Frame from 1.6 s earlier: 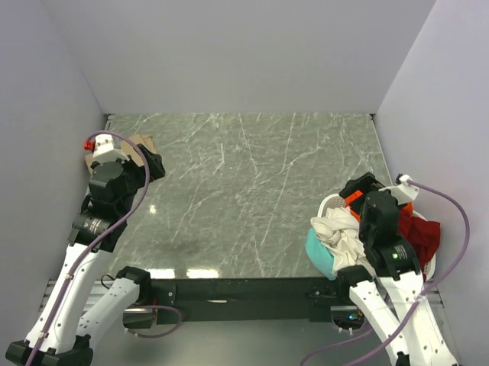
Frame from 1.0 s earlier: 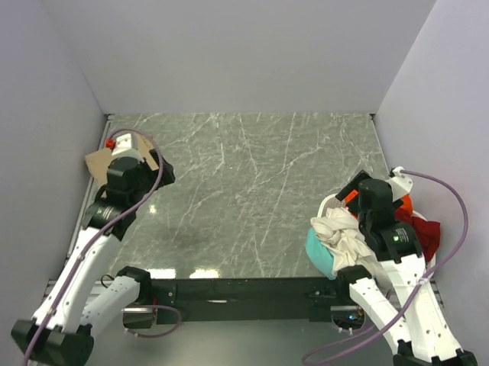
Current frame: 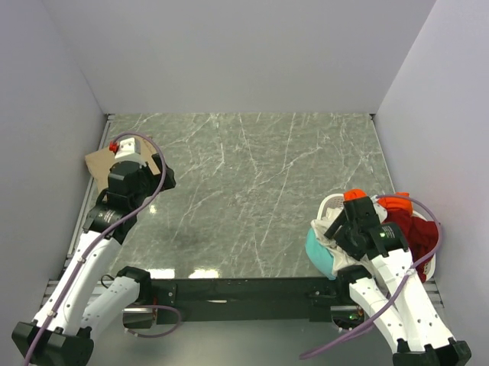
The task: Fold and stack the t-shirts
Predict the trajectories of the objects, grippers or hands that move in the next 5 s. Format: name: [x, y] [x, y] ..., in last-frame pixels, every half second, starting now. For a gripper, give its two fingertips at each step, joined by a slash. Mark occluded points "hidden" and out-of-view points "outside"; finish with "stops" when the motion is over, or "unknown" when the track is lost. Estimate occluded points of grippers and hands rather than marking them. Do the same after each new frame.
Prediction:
cream t-shirt: [353, 244] [360, 222] [367, 200] [353, 176] [260, 161] [255, 204] [255, 204] [255, 204] [255, 198] [256, 181] [240, 196]
robot's left gripper: [146, 178]/[172, 171] [144, 178]/[170, 170] [144, 179]/[171, 171] [151, 177]/[177, 171] [143, 181]/[169, 173] [155, 195]/[176, 186] [196, 212]/[215, 206] [219, 215]/[236, 211] [240, 209]/[240, 209] [198, 150]/[198, 150] [172, 148]/[172, 148]
robot's right gripper: [328, 237]/[345, 250] [355, 218]/[355, 218] [405, 172]/[405, 173] [352, 121]/[353, 122] [274, 129]/[294, 133] [269, 187]/[288, 192] [253, 207]/[271, 210] [252, 220]/[264, 222] [269, 210]/[269, 210] [316, 153]/[316, 153] [308, 155]/[308, 155]

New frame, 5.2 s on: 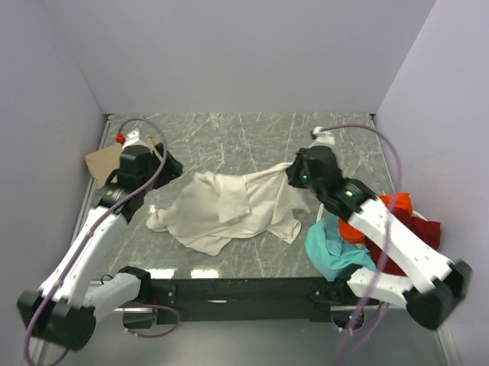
robot's left gripper: [164, 174]/[181, 165] [194, 194]/[213, 190] [231, 199]/[251, 200] [222, 205]/[241, 203] [209, 206]/[228, 203] [213, 203]/[230, 200] [219, 200]/[219, 200] [201, 201]/[209, 199] [223, 195]/[235, 195] [225, 206]/[235, 206] [229, 207]/[235, 208]
robot's right gripper: [288, 169]/[289, 169] [274, 198]/[287, 201] [295, 204]/[306, 208] [294, 198]/[305, 202] [294, 204]/[304, 207] [298, 201]/[307, 203] [300, 202]/[301, 202] [298, 202]/[298, 202] stops

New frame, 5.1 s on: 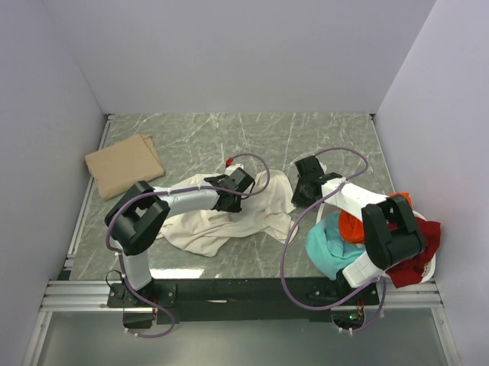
cream t-shirt: [222, 210] [222, 210] [220, 208] [219, 176] [210, 138] [211, 168] [224, 156] [185, 115] [198, 176] [208, 195] [217, 210]
robot's left gripper: [229, 207]/[234, 208] [232, 207]/[232, 207] [202, 168]/[202, 168] [134, 105]/[134, 105] [40, 57]/[40, 57] [72, 41]/[72, 41] [112, 53]/[112, 53] [30, 42]/[30, 42] outside [135, 73]/[138, 71] [148, 110]/[164, 100]
robot's right gripper: [296, 204]/[296, 204] [296, 204]/[296, 204] [298, 186]/[298, 186] [311, 125]/[311, 125] [390, 106]/[390, 106] [363, 89]/[363, 89] [330, 92]/[330, 92] [366, 81]/[366, 81] [409, 68]/[409, 68] [308, 91]/[308, 91] [289, 122]/[307, 124]

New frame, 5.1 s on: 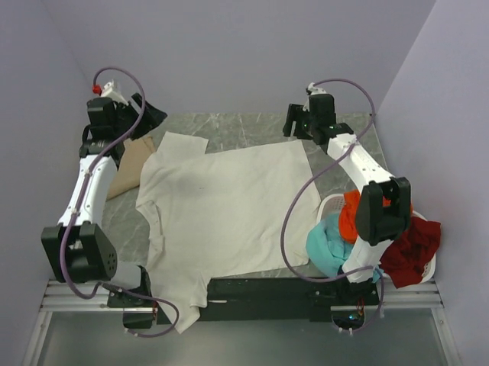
cream t-shirt: [219, 213] [219, 213] [219, 213] [219, 213] [219, 213] [219, 213] [219, 210] [218, 203] stops
robot's left gripper: [150, 124]/[165, 115] [163, 200]/[178, 188] [166, 217]/[179, 203] [149, 212]/[167, 197] [152, 203]/[170, 190] [166, 215]/[184, 202] [167, 203]/[184, 191] [171, 181]/[189, 172] [170, 170]/[191, 162] [168, 212]/[189, 203] [171, 206]/[191, 196]
robot's right gripper: [284, 129]/[302, 131] [257, 181]/[273, 182] [258, 191]/[274, 194] [262, 195]/[278, 198] [262, 194]/[278, 196] [261, 195]/[277, 197] [264, 188]/[279, 192] [265, 180]/[280, 184] [265, 180]/[281, 182] [258, 206]/[273, 207] [256, 201]/[271, 203]

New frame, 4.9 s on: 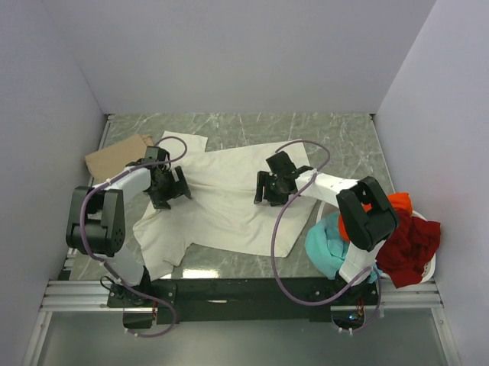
cream t-shirt: [218, 201] [222, 191] [223, 187] stops
robot's left gripper: [171, 207]/[191, 198] [177, 188]/[196, 179] [169, 181]/[190, 173] [151, 229]/[168, 213] [150, 244]/[158, 227] [152, 248]/[156, 236] [155, 248]/[157, 241] [155, 241]/[155, 241] [139, 215]/[139, 215] stops
robot's right gripper: [256, 202]/[271, 204] [263, 187]/[278, 191] [265, 181]/[279, 185] [260, 182]/[275, 185] [256, 195]/[271, 198] [257, 197]/[272, 200] [256, 195]/[271, 199] [256, 197]/[271, 200] [265, 218]/[279, 218] [272, 222]/[282, 222] [274, 223]/[277, 223]

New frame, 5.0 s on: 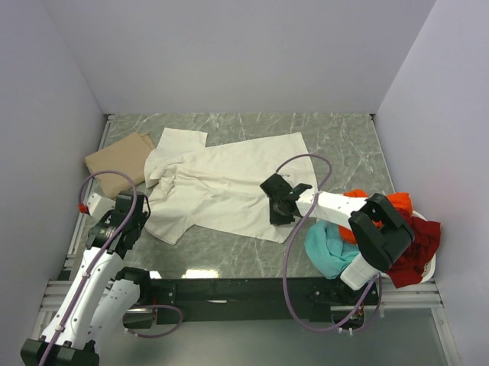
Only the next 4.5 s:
cream t-shirt: [225, 185] [225, 185] [225, 185] [225, 185] [225, 186] [225, 190] [224, 195] [223, 196] [222, 189] [223, 185]
robot's left gripper: [137, 217]/[137, 217] [137, 217]/[137, 217] [137, 217]/[137, 217] [137, 217]/[137, 217] [135, 214]/[135, 214] [133, 225]/[133, 225] [128, 230]/[128, 230] [143, 216]/[143, 216] [150, 194]/[150, 194] [153, 183]/[153, 183]
robot's right gripper: [274, 223]/[277, 223] [272, 223]/[277, 223] [270, 223]/[276, 222] [273, 223]/[273, 223] [282, 220]/[282, 220] [302, 226]/[302, 226] [313, 235]/[313, 235] [312, 229]/[312, 229] [315, 209]/[315, 209] [315, 202]/[315, 202]

